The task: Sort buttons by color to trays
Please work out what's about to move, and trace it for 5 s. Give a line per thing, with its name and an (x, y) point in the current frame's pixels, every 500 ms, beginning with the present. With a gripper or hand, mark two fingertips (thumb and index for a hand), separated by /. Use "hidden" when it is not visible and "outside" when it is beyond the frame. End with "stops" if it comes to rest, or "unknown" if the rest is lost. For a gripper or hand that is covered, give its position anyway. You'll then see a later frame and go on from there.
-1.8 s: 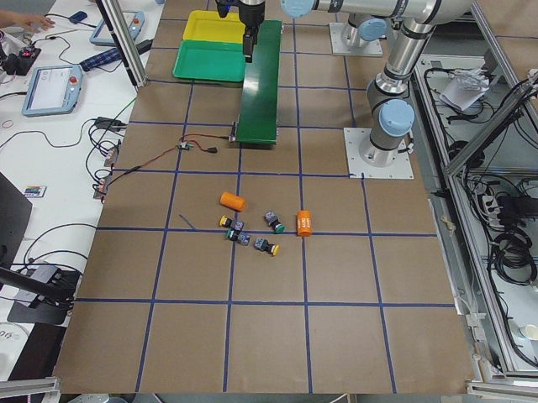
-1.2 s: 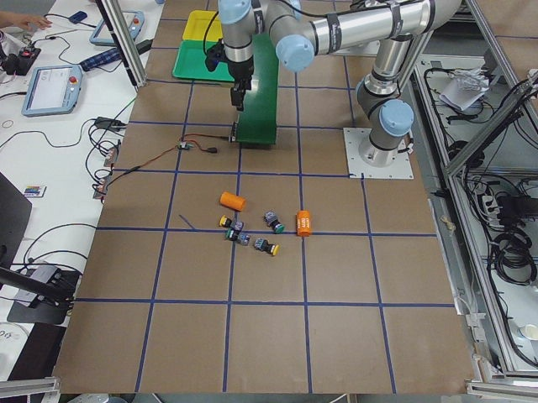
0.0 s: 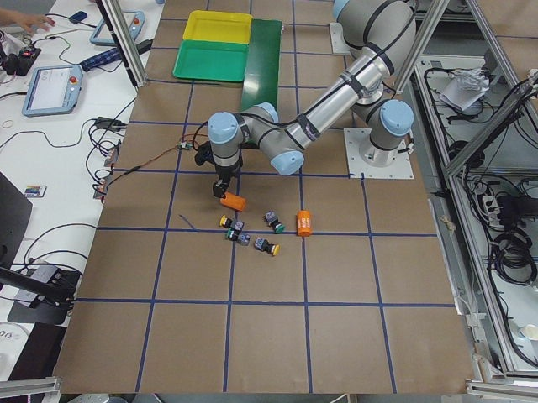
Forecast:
plain orange cylinder: (233, 201) (233, 200) (233, 199) (233, 198) (246, 155) (256, 125) (259, 122) (261, 118) hidden hidden hidden
robot's left gripper: (223, 198)/(236, 180) (223, 211)/(236, 193) (228, 213)/(238, 198) (230, 201)/(237, 191) (235, 152)/(244, 145) (251, 128)/(261, 123) (256, 122)/(265, 118) (255, 124)/(267, 119) (245, 122)/(263, 115) (235, 154)/(249, 140) (224, 192)/(233, 173)

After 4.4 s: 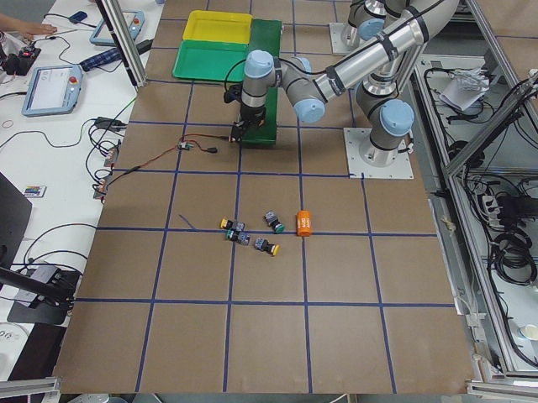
plain orange cylinder: hidden hidden (264, 105) (261, 104) (259, 102) (260, 99) (261, 97) hidden hidden hidden (262, 85)
yellow push button: (232, 225) (232, 225) (232, 225) (232, 225) (232, 223) (231, 209) (231, 195) (237, 154) (244, 130) (251, 125) (257, 119)
robot's left gripper: (239, 145)/(253, 133) (227, 184)/(236, 165) (221, 217)/(227, 196) (222, 232)/(225, 210) (227, 233)/(229, 218) (230, 228)/(231, 220) (225, 199)/(228, 191) (228, 150)/(233, 144) (243, 127)/(246, 121) (252, 122)/(253, 116) (254, 127)/(254, 115)

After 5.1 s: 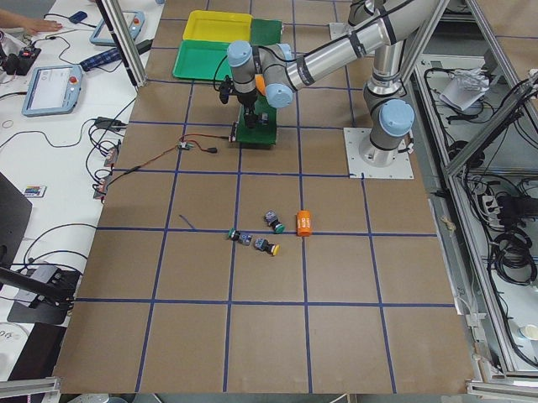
plain orange cylinder: (262, 85) (262, 82) (262, 80) (262, 77) (262, 75) (263, 73) (263, 71) (263, 68) (264, 65) hidden hidden
yellow push button: (258, 118) hidden hidden hidden (259, 106) (259, 104) (260, 101) (260, 99) (261, 97) hidden hidden
green push button: (274, 222) (274, 222) (274, 222) (274, 222) (274, 222) (274, 223) (274, 224) (271, 221) (265, 209) (254, 159) (244, 116)
human hand: (39, 34)/(61, 26) (43, 35)/(65, 27) (47, 36)/(69, 28) (48, 37)/(69, 25) (49, 37)/(69, 22) (46, 36)/(66, 23) (43, 35)/(63, 24) (43, 35)/(64, 24) (50, 35)/(70, 23) (43, 36)/(63, 25) (37, 36)/(58, 28)
robot's left gripper: (253, 127)/(253, 114) (246, 138)/(245, 120) (258, 176)/(261, 155) (272, 207)/(281, 186) (270, 223)/(280, 203) (266, 231)/(276, 212) (264, 229)/(273, 212) (267, 225)/(272, 215) (247, 201)/(252, 192) (227, 144)/(230, 135) (239, 121)/(238, 114)

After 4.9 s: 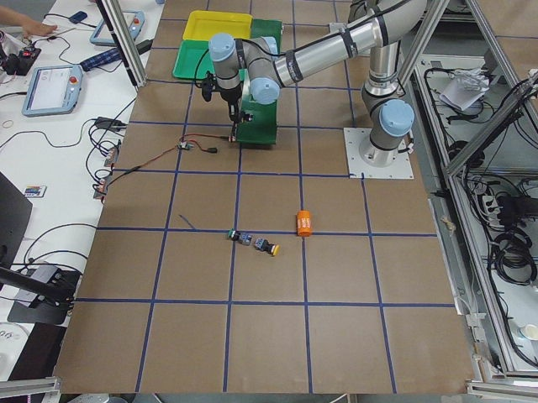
yellow push button: hidden hidden hidden hidden hidden (262, 76) (263, 74) (263, 71) (263, 69) (263, 67) (263, 64)
green push button: (244, 116) (248, 116) (252, 117) (254, 115) (254, 112) (255, 109) (255, 106) (255, 103) (255, 100) (256, 98) (256, 95)
robot's left gripper: (237, 122)/(237, 114) (248, 124)/(246, 116) (245, 125)/(243, 113) (254, 146)/(256, 129) (291, 187)/(299, 167) (291, 190)/(298, 169) (275, 181)/(284, 162) (285, 201)/(301, 184) (298, 219)/(319, 206) (293, 225)/(316, 215) (291, 228)/(314, 219)

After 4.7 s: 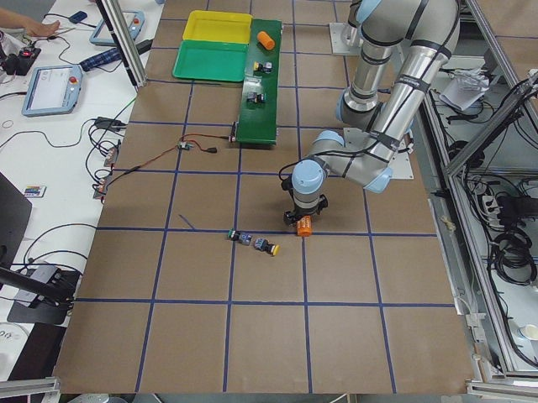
plain orange cylinder: (266, 40) (266, 38) (266, 35) (266, 32) (266, 30) (265, 29) (264, 27) (264, 25) (263, 23) (263, 21) (262, 19)
yellow push button: (263, 66) (263, 63) (264, 60) (264, 57) (264, 56) hidden hidden hidden hidden (262, 42) (249, 30)
orange cylinder with white text: (303, 223) (295, 217) (287, 211) (279, 205) (256, 154) (255, 134) (256, 117) (257, 115) (257, 112) (257, 110) (257, 107)
robot's left gripper: (293, 226)/(315, 216) (290, 229)/(311, 220) (290, 226)/(302, 222) (273, 207)/(285, 203) (247, 154)/(259, 152) (246, 123)/(257, 121) (250, 118)/(261, 116) (247, 117)/(266, 114) (240, 118)/(259, 113) (225, 145)/(243, 132) (229, 193)/(242, 174)
robot's right gripper: outside outside (264, 21)/(262, 10) (266, 34)/(264, 22) (266, 35)/(265, 24) (266, 36)/(266, 25) (265, 40)/(265, 29) (266, 46)/(267, 35) (268, 51)/(268, 40) (269, 50)/(269, 44) (258, 40)/(258, 35)

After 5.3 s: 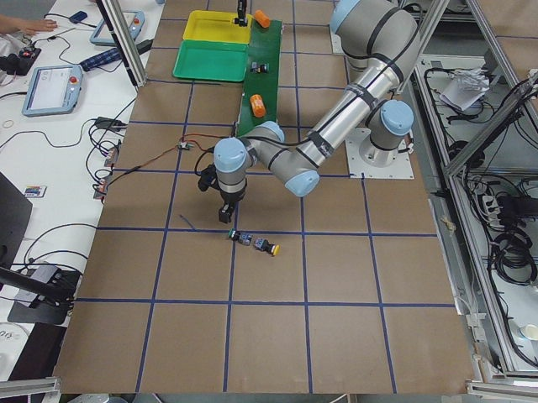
plain orange cylinder: (261, 18) (260, 17) (258, 16) (264, 16) (272, 17) (272, 10) (270, 2) hidden hidden hidden hidden
green push button: (260, 67) (260, 65) (260, 63) (260, 60) (260, 57) hidden hidden hidden hidden hidden (261, 44)
orange cylinder with white text: (257, 105) (258, 103) (258, 100) (258, 97) (259, 94) (259, 92) (260, 89) hidden hidden hidden (260, 77)
green push button: (239, 237) (239, 237) (239, 237) (238, 230) (238, 221) (246, 175) (254, 124) (254, 117) (254, 113) hidden hidden
human hand: (37, 34)/(57, 24) (36, 34)/(56, 24) (35, 34)/(54, 24) (38, 34)/(58, 24) (42, 34)/(63, 25) (45, 35)/(67, 26) (48, 36)/(72, 26) (39, 38)/(61, 28) (30, 40)/(50, 29) (32, 38)/(53, 27) (34, 36)/(56, 24)
robot's left gripper: (229, 221)/(240, 200) (232, 246)/(241, 224) (236, 249)/(244, 227) (244, 245)/(248, 234) (242, 220)/(245, 213) (246, 158)/(248, 151) (259, 131)/(260, 124) (259, 120)/(260, 114) (257, 118)/(258, 111) (247, 133)/(248, 115) (247, 183)/(251, 161)
robot's right gripper: (242, 26)/(243, 21) (234, 15)/(234, 11) (235, 15)/(236, 6) (237, 15)/(238, 5) (243, 17)/(245, 7) (255, 23)/(256, 13) (259, 27)/(261, 17) (261, 34)/(263, 23) (262, 35)/(264, 25) (260, 37)/(262, 26) (259, 39)/(261, 29)

